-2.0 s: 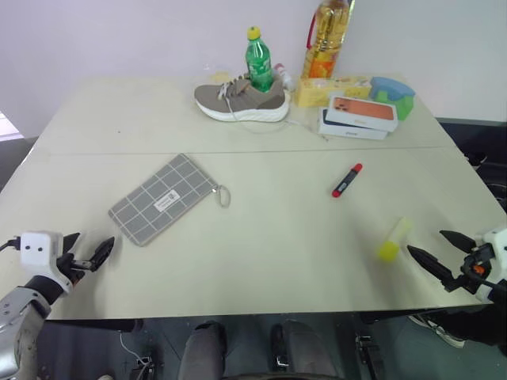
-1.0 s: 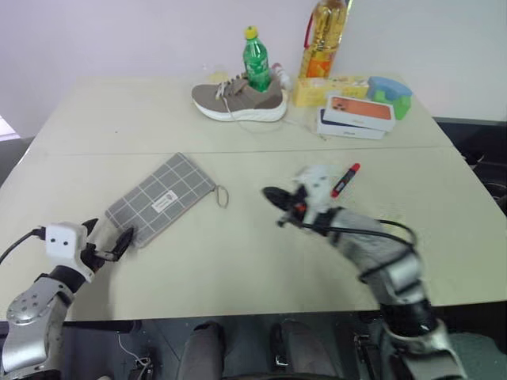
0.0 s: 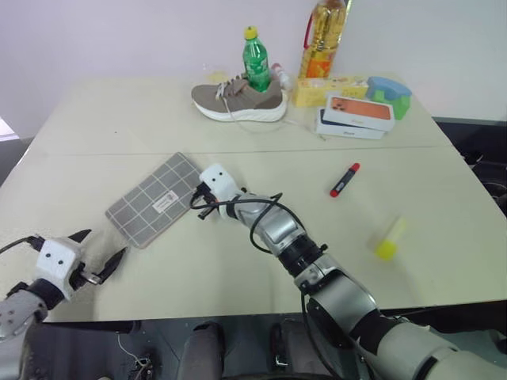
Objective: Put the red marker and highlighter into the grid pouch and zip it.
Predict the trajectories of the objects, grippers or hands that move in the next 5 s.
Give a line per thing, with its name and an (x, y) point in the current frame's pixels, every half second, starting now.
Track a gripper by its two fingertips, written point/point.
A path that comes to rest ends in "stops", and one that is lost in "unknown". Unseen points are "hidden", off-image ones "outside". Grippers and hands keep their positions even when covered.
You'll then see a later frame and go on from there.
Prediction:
gray grid pouch: (162, 199) (162, 198) (162, 197) (162, 196) (206, 187) (259, 177) (258, 182) (269, 180) (282, 169) (280, 162) (273, 156)
left gripper: (91, 230)/(127, 247) (106, 225)/(130, 239) (130, 221)/(143, 225) (154, 218)/(157, 211) (190, 206)/(194, 204) (234, 192)/(239, 197) (234, 200)/(239, 204) (247, 195)/(251, 200) (259, 185)/(263, 190) (258, 176)/(262, 180) (250, 169)/(254, 174)
right gripper: (196, 188)/(202, 184) (196, 188)/(202, 184) (196, 188)/(202, 184) (196, 188)/(202, 184) (234, 185)/(255, 174) (284, 184)/(318, 168) (297, 176)/(306, 172) (284, 188)/(288, 185) (260, 196)/(264, 192) (272, 192)/(287, 188) (326, 172)/(365, 169)

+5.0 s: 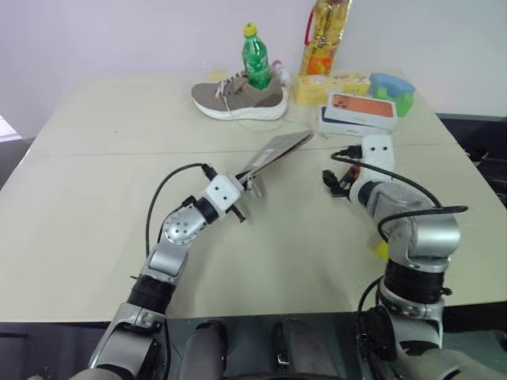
gray grid pouch: (273, 156) (273, 157) (267, 154) (270, 156) (273, 158) (273, 156) (274, 159) (283, 173) (293, 188) (305, 180) (314, 185)
red and black marker: (346, 180) hidden (345, 146) (331, 149) (323, 151) (323, 158) (318, 161) hidden hidden hidden hidden
left gripper: (250, 169)/(254, 174) (251, 172)/(255, 177) (244, 170)/(249, 176) (244, 172)/(249, 177) (245, 173)/(250, 178) (245, 173)/(250, 177) (245, 175)/(250, 180) (253, 185)/(256, 190) (262, 196)/(264, 201) (280, 191)/(282, 196) (285, 195)/(287, 199)
right gripper: (326, 172)/(365, 169) (337, 182)/(356, 181) (342, 151)/(349, 148) (337, 157)/(342, 152) (337, 162)/(341, 155) (336, 168)/(340, 161) (331, 171)/(335, 163) (316, 183)/(324, 161) (298, 199)/(311, 158) (389, 177)/(434, 161) (402, 211)/(438, 207)

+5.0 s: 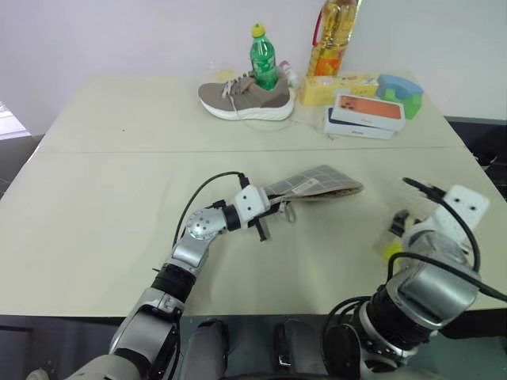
gray grid pouch: (314, 185) (310, 184) (310, 184) (310, 184) (285, 168) (287, 169) (290, 178) (294, 189) (298, 188) (292, 157) (293, 155)
yellow highlighter: (394, 239) (394, 239) (394, 239) (402, 235) (354, 183) (336, 170) (321, 180) (307, 190) (301, 192) (310, 154) (311, 141)
left gripper: (285, 195)/(287, 199) (282, 195)/(284, 199) (282, 194)/(284, 199) (282, 194)/(284, 199) (258, 176)/(261, 181) (255, 177)/(259, 183) (259, 184)/(263, 189) (264, 191)/(267, 196) (268, 188)/(270, 195) (267, 162)/(273, 166) (271, 162)/(276, 166)
right gripper: (402, 211)/(438, 207) (397, 225)/(426, 229) (390, 230)/(411, 235) (395, 233)/(410, 237) (356, 192)/(364, 183) (344, 177)/(347, 165) (326, 186)/(327, 172) (309, 197)/(307, 180) (304, 206)/(307, 166) (290, 194)/(311, 156) (275, 181)/(306, 165)

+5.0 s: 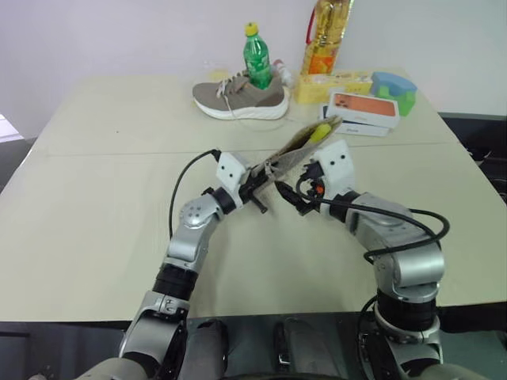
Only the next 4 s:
gray grid pouch: (293, 155) (293, 154) (281, 158) (286, 166) (290, 175) (289, 165) (288, 161) (285, 170) (283, 182)
yellow highlighter: (311, 141) (313, 139) (300, 145) (303, 158) (303, 172) (305, 157) (305, 151) hidden hidden
left gripper: (271, 162)/(276, 166) (271, 161)/(276, 165) (260, 163)/(265, 166) (263, 167)/(268, 171) (266, 173)/(271, 177) (262, 167)/(267, 171) (266, 166)/(272, 169) (261, 170)/(266, 174) (253, 177)/(260, 181)
right gripper: (275, 181)/(306, 165) (298, 172)/(306, 169) (316, 164)/(322, 161) (317, 158)/(323, 154) (320, 158)/(326, 154) (288, 173)/(297, 163) (260, 198)/(281, 183) (311, 178)/(321, 172) (370, 164)/(375, 160)

